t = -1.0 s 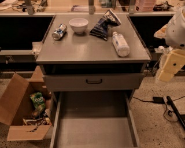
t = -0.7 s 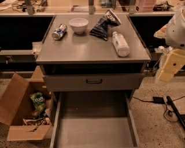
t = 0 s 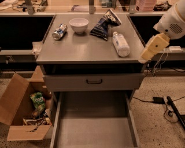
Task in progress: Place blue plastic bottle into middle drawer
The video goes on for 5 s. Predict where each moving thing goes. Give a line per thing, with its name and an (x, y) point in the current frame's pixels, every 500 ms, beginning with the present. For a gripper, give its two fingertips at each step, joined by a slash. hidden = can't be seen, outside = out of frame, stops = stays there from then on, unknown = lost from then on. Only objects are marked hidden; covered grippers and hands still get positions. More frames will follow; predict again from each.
clear plastic bottle with blue label: (121, 44) (121, 44) (121, 44) (121, 44) (121, 44) (120, 44) (119, 44) (124, 36) (129, 29) (127, 30) (128, 33)
robot gripper with yellow fingers: (142, 61)/(155, 28) (129, 48)/(151, 23) (122, 45)/(145, 22) (112, 43)/(138, 25) (105, 43)/(133, 33) (104, 46)/(132, 41) (108, 49)/(128, 44) (115, 41)/(128, 35) (123, 33)/(128, 25) (121, 35)/(126, 26) (122, 39)/(127, 30)

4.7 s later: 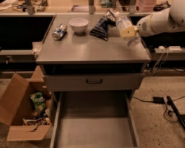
clear plastic bottle with blue label: (127, 30) (128, 35) (128, 50) (127, 64) (123, 79) (117, 97) (114, 112) (110, 125) (107, 127) (105, 128) (105, 130)
robot gripper with yellow fingers: (121, 35)/(127, 26) (123, 41)/(128, 32) (123, 58)/(128, 46) (123, 73)/(128, 60) (121, 88)/(125, 74) (117, 106)/(120, 92) (114, 120)/(117, 108) (111, 132)/(113, 120) (108, 134)/(111, 123) (106, 136)/(109, 123) (105, 138)/(110, 123)

